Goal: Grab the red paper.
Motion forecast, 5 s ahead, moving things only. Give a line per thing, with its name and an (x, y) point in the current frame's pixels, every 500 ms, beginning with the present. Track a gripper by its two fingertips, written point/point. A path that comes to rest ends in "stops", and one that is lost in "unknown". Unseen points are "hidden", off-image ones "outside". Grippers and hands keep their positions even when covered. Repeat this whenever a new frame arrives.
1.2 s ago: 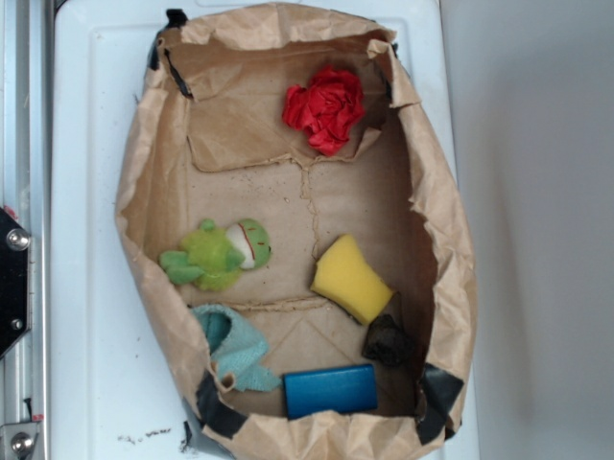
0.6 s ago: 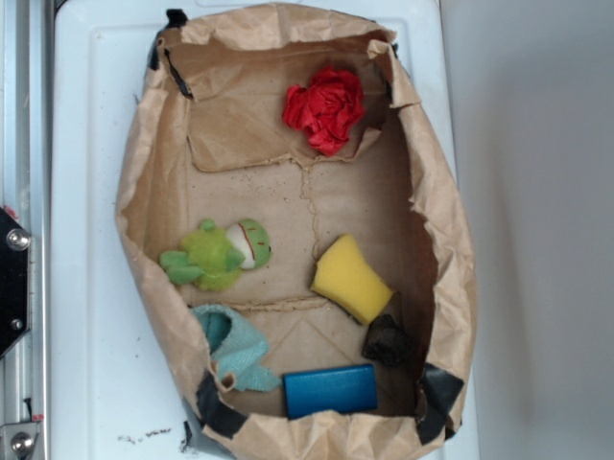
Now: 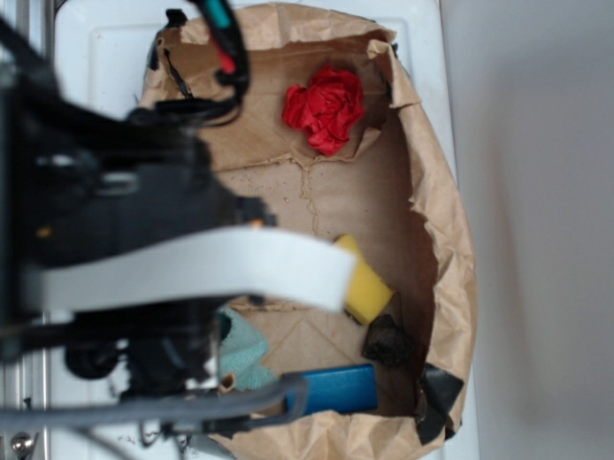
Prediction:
black robot gripper: (173, 350)/(173, 196) (263, 337)/(260, 194) (276, 319)/(275, 181) (288, 301)/(290, 169) (308, 275)/(307, 146) (339, 236)/(327, 108) (344, 216)/(328, 90) (342, 201)/(325, 77) (341, 192)/(325, 70) (341, 190)/(329, 73) (333, 172)/(333, 77)

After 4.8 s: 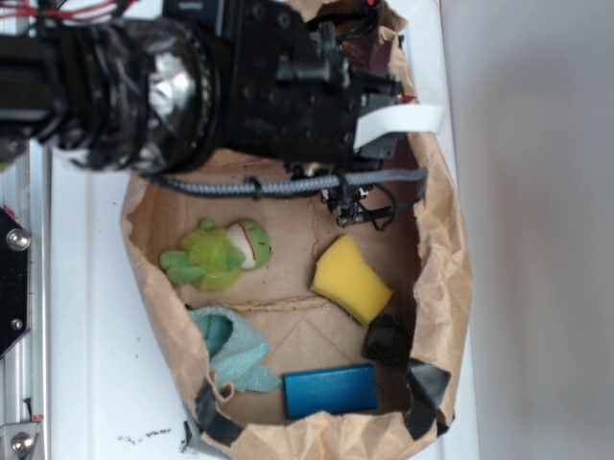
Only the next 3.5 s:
crumpled red paper: (324, 109) (325, 107) (326, 104) (327, 103) hidden hidden (269, 179) (244, 151)
black robot gripper: (337, 184)/(333, 73) (326, 155)/(333, 82) (323, 134)/(331, 94) (321, 138)/(328, 98) (307, 167)/(307, 123) (282, 199)/(277, 152) (265, 211)/(259, 161) (248, 187)/(240, 132)

